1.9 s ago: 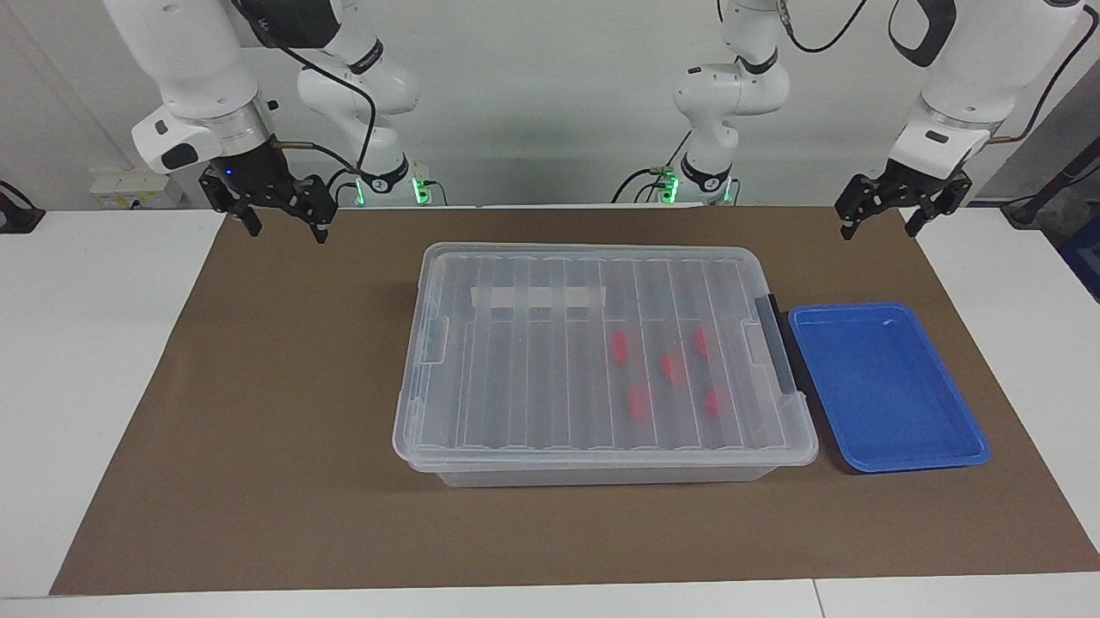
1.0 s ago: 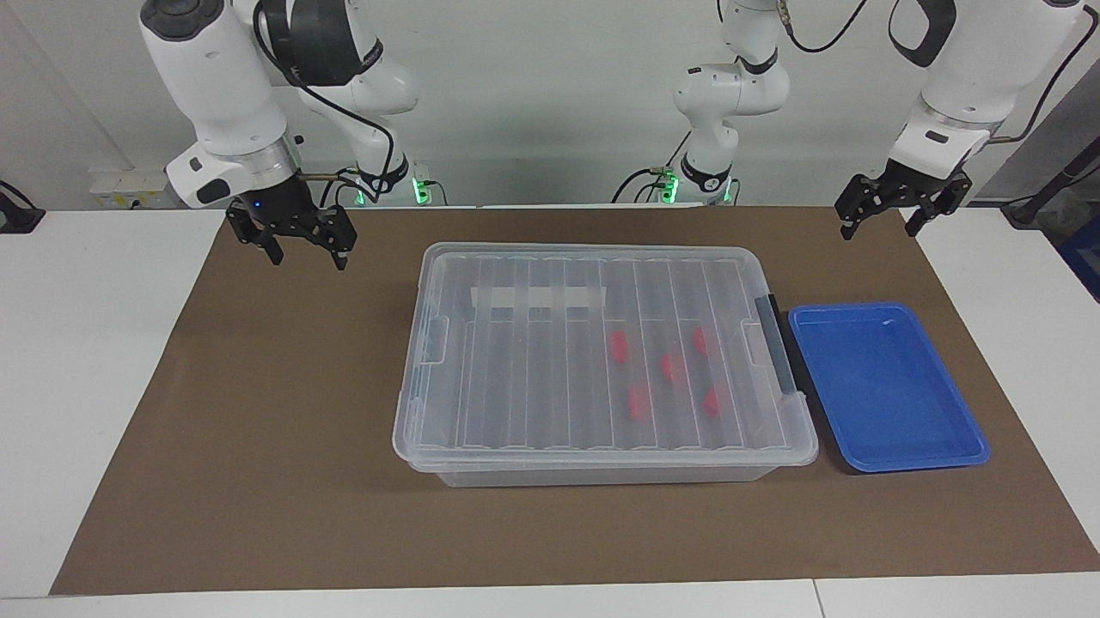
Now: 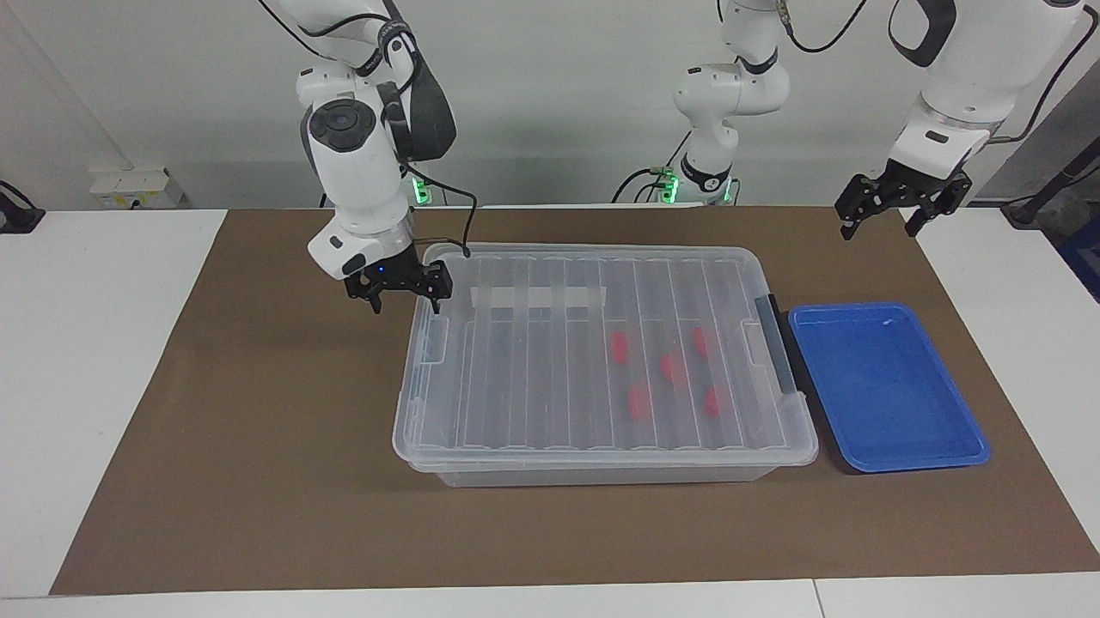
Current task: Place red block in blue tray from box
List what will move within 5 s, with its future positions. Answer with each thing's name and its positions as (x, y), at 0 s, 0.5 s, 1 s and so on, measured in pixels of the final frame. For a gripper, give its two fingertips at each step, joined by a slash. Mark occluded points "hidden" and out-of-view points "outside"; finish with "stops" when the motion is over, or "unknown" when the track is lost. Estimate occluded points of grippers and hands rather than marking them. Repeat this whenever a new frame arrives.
clear plastic lid: (598, 348) (577, 348) (537, 348) (481, 348) (447, 347) stops
red block: (672, 369) (672, 369) (672, 369) (672, 369) (672, 369) (672, 369) (672, 369) (672, 369) (672, 369) (680, 363) (704, 343)
robot's left gripper: (850, 235)/(910, 231) (851, 237)/(910, 231) (846, 253)/(901, 243) (768, 288)/(817, 273) (688, 342)/(734, 328) (680, 352)/(724, 339) (658, 368)/(701, 356) (654, 368)/(694, 358) (651, 372)/(686, 363) (660, 372)/(675, 368) (688, 342)/(705, 336)
robot's right gripper: (380, 309)/(434, 309) (369, 309)/(422, 309) (309, 321)/(366, 314) (260, 325)/(317, 312) (228, 325)/(286, 309) (226, 319)/(285, 304) (274, 285)/(333, 286) (281, 260)/(340, 270) (256, 230)/(315, 243) (262, 224)/(321, 237) (261, 225)/(322, 236)

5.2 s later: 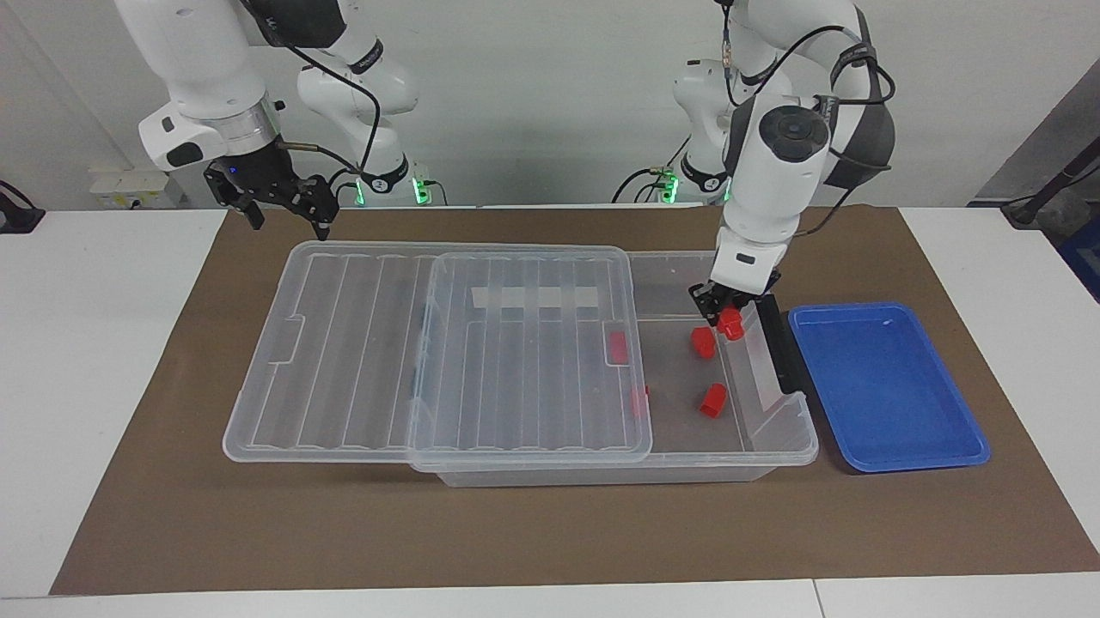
clear plastic lid: (445, 347) (445, 347) (445, 347) (445, 347) (445, 347) (445, 347) (445, 347) (487, 347) (530, 347) (569, 348) (597, 349)
red block: (729, 323) (855, 280) (953, 287) (919, 338) (890, 359) (877, 368) (868, 373) (857, 378) stops
robot's left gripper: (716, 322)/(734, 316) (838, 276)/(858, 272) (942, 280)/(963, 278) (904, 335)/(923, 333) (876, 359)/(892, 356) (868, 366)/(884, 363) (854, 373)/(869, 369) (844, 377)/(859, 373) (840, 378)/(863, 372) (849, 374)/(878, 366) (889, 324)/(924, 317)
robot's right gripper: (261, 224)/(321, 235) (258, 222)/(319, 233) (253, 224)/(311, 235) (259, 264)/(267, 266) (237, 300)/(238, 300) (235, 342)/(236, 342) (251, 345)/(252, 345) (300, 336)/(301, 336) (345, 329)/(346, 329) (380, 323)/(381, 323) (411, 316)/(411, 316)

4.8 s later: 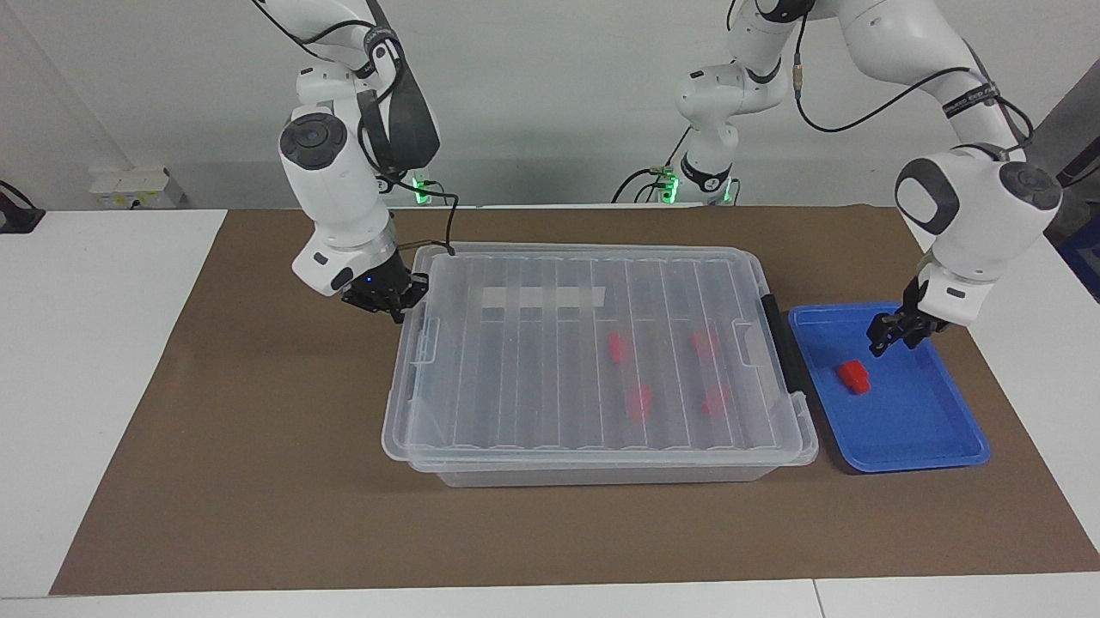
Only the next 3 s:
robot's left gripper: (879, 352)/(911, 344) (883, 276)/(921, 271) (860, 239)/(915, 235) stops
robot's right gripper: (399, 319)/(400, 319) (417, 314)/(418, 314) (405, 312)/(406, 312) (308, 288)/(351, 289) (233, 248)/(292, 256) (229, 231)/(291, 239) (237, 229)/(298, 236)

